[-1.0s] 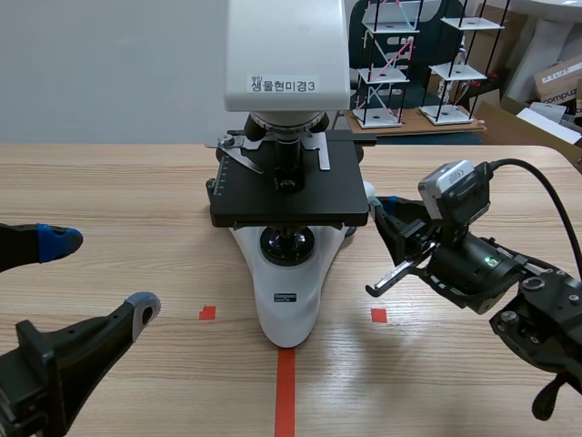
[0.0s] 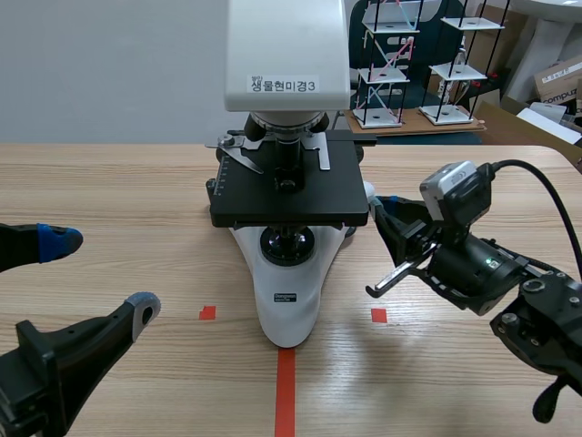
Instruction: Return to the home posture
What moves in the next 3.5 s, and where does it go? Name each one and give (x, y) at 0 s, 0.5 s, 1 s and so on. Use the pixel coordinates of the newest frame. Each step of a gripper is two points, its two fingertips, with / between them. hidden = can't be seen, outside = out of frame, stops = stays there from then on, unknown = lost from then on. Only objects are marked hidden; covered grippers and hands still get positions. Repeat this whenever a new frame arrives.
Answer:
robot's right gripper: (378, 205)/(378, 204) (399, 243)/(431, 224) (380, 300)/(464, 241) (379, 315)/(463, 251) stops

